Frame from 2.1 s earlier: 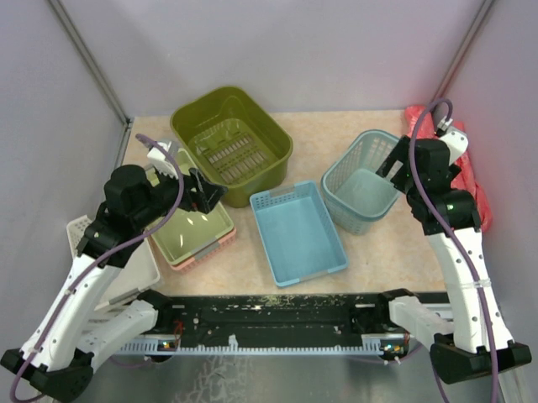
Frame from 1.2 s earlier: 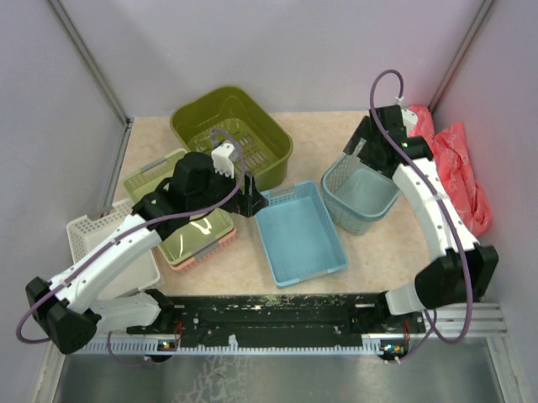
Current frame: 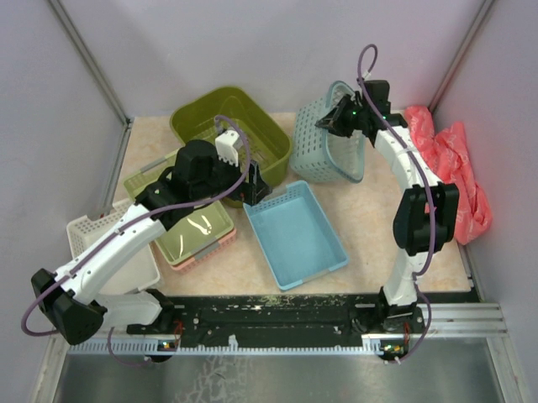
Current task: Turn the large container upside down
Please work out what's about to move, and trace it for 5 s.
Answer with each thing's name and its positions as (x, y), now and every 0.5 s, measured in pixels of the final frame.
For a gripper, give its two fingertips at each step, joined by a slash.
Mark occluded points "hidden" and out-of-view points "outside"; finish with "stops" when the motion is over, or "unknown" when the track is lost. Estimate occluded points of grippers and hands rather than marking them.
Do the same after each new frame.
tall teal perforated basket: (329, 137) (321, 141) (327, 152) (332, 154) (339, 153) (352, 148) (348, 146) (352, 144) (357, 143) (364, 138) (370, 131)
robot's left gripper: (248, 179)/(272, 189) (258, 174)/(281, 184) (266, 168)/(288, 177) (267, 167)/(289, 177) (266, 168)/(289, 178) (264, 170)/(286, 181) (263, 169)/(286, 180) (263, 169)/(286, 179) (247, 173)/(272, 179) (231, 174)/(258, 175) (229, 180)/(256, 183)
robot's right gripper: (316, 125)/(318, 127) (330, 130)/(331, 132) (346, 136)/(360, 148) (345, 147)/(363, 151) (354, 152)/(360, 153) (375, 158)/(378, 160) (373, 168)/(375, 171) (393, 158)/(405, 170) (303, 141)/(321, 144) (339, 151)/(355, 156) (322, 136)/(340, 140)

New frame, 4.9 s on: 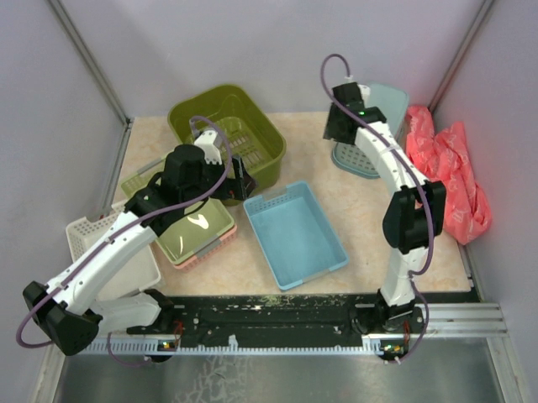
tall teal perforated basket: (370, 131) (374, 130) (395, 131) (388, 133) stops
shallow blue basket: (296, 235) (296, 235) (296, 235) (296, 235) (296, 235) (310, 231) (324, 226) (337, 224) (328, 223) (275, 214) (281, 229)
robot's left gripper: (230, 180)/(256, 182) (228, 181)/(254, 185) (232, 183)/(258, 187) (223, 167)/(251, 172) (226, 172)/(254, 174) (229, 172)/(257, 174) (233, 180)/(260, 180) (210, 201)/(235, 204) (207, 219)/(231, 220) (211, 213)/(236, 213) (225, 208)/(248, 209)
robot's right gripper: (333, 137)/(350, 141) (336, 123)/(352, 127) (347, 122)/(366, 126) (318, 173)/(339, 174) (328, 219)/(343, 219) (337, 217)/(353, 216) (362, 215)/(379, 219) (302, 223)/(323, 222) (303, 236)/(304, 236) (276, 211)/(276, 211) (287, 219)/(287, 219)

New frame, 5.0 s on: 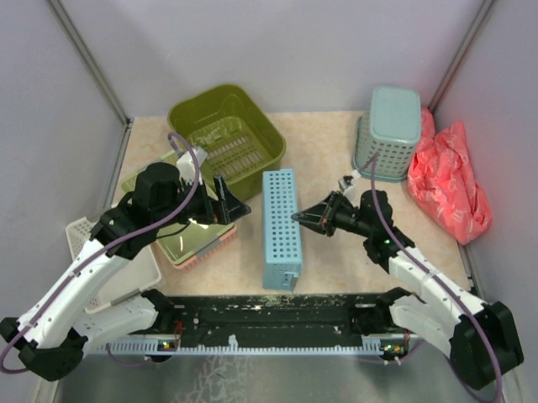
shallow blue basket: (282, 230) (306, 228) (296, 246) (299, 249) (302, 245) (309, 224) (312, 210) (315, 183) (316, 157) (318, 150) (319, 136)
robot's left gripper: (227, 208)/(250, 209) (242, 205)/(264, 208) (247, 203)/(268, 206) (223, 203)/(248, 202) (196, 203)/(223, 195) (194, 204)/(221, 196) (192, 203)/(220, 195) (192, 211)/(219, 202) (188, 212)/(215, 203) (190, 210)/(218, 202) (198, 200)/(227, 194)
robot's right gripper: (293, 216)/(294, 217) (334, 221)/(335, 222) (358, 217)/(369, 227) (303, 252)/(325, 251) (264, 300)/(284, 290) (288, 261)/(305, 258) (300, 266)/(314, 265) (317, 219)/(323, 221) (294, 195)/(299, 196) (298, 173)/(302, 175) (291, 146)/(308, 150)

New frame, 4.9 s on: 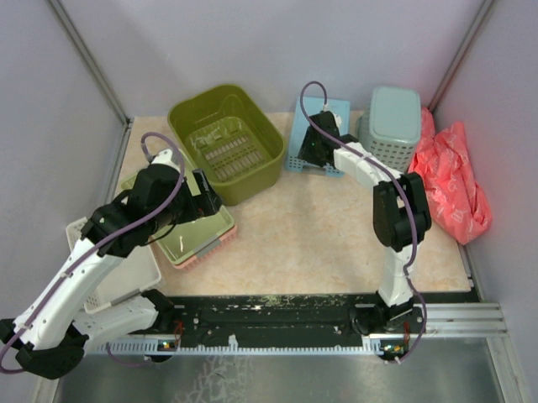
large olive green tub: (227, 144) (227, 144) (231, 150) (254, 127) (307, 212) (309, 228) (308, 229) (303, 226) (267, 203) (259, 228) (277, 218)
robot's left gripper: (193, 207)/(221, 200) (200, 192)/(229, 188) (211, 200)/(239, 199) (210, 185)/(238, 186) (233, 178)/(255, 183) (234, 176)/(256, 175) (184, 179)/(204, 160) (178, 190)/(197, 172) (174, 158)/(193, 148) (187, 163)/(203, 155) (199, 199)/(211, 196)
robot's right gripper: (299, 157)/(308, 160) (278, 124)/(296, 128) (283, 156)/(286, 157) (309, 144)/(312, 145) (369, 227)/(373, 228) (358, 223)/(380, 229) (258, 254)/(284, 243) (269, 264)/(270, 264) (267, 210)/(269, 210) (270, 227)/(271, 228) (296, 216)/(296, 217)

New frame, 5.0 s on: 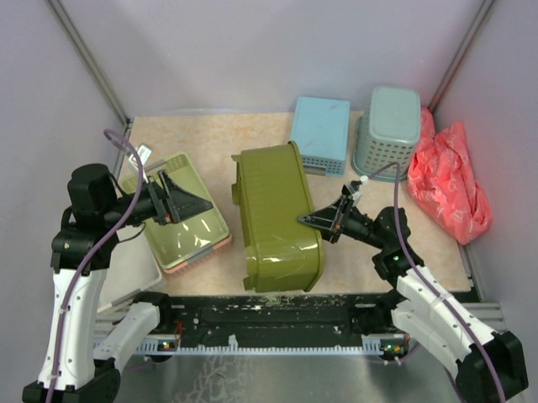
large olive green tub: (277, 218) (282, 222) (274, 217) (290, 224) (294, 224) (294, 224) (293, 225) (288, 224) (264, 197) (244, 153) (242, 136)
robot's left gripper: (199, 205)/(212, 203) (208, 210)/(218, 207) (210, 208)/(220, 204) (210, 202)/(222, 195) (208, 203)/(221, 192) (207, 202)/(221, 191) (205, 201)/(220, 190) (205, 199)/(220, 188) (202, 191)/(217, 181) (200, 189)/(216, 180) (196, 190)/(213, 180)
robot's right gripper: (298, 218)/(298, 219) (311, 225)/(310, 226) (317, 225)/(319, 236) (359, 218)/(375, 229) (364, 241)/(383, 255) (336, 248)/(356, 259) (339, 253)/(341, 254) (338, 242)/(338, 242) (312, 206)/(312, 207) (287, 171)/(287, 171) (271, 150)/(275, 154)

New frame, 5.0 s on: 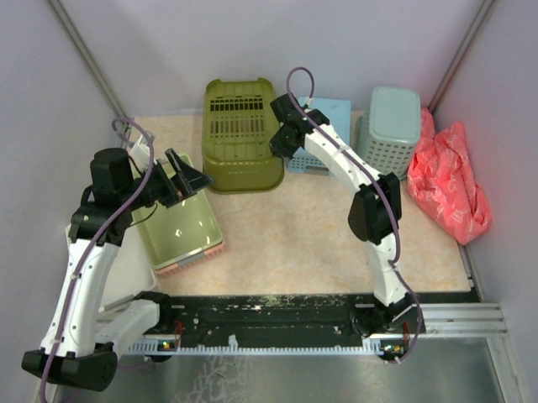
shallow light green basket: (172, 212) (172, 212) (172, 212) (173, 211) (173, 210) (168, 203) (201, 151) (300, 190) (340, 217) (360, 238) (362, 239)
shallow pink basket: (175, 220) (175, 220) (175, 220) (176, 219) (176, 219) (174, 216) (187, 211) stops
robot's left gripper: (197, 190)/(214, 179) (180, 200)/(204, 187) (197, 209)/(214, 202) (207, 203)/(209, 202) (198, 203)/(212, 197) (202, 194)/(202, 194) (207, 154)/(207, 154) (293, 201)/(293, 201) (339, 217)/(339, 217) (352, 232)/(352, 232) (329, 212)/(343, 206)
robot's right gripper: (274, 152)/(275, 153) (273, 142)/(295, 153) (323, 188)/(346, 196) (334, 187)/(358, 195) (332, 189)/(356, 196) (335, 190)/(358, 197) (333, 190)/(357, 198) (412, 137)/(437, 155) (427, 125)/(456, 143) (424, 131)/(453, 149) (416, 138)/(446, 154)

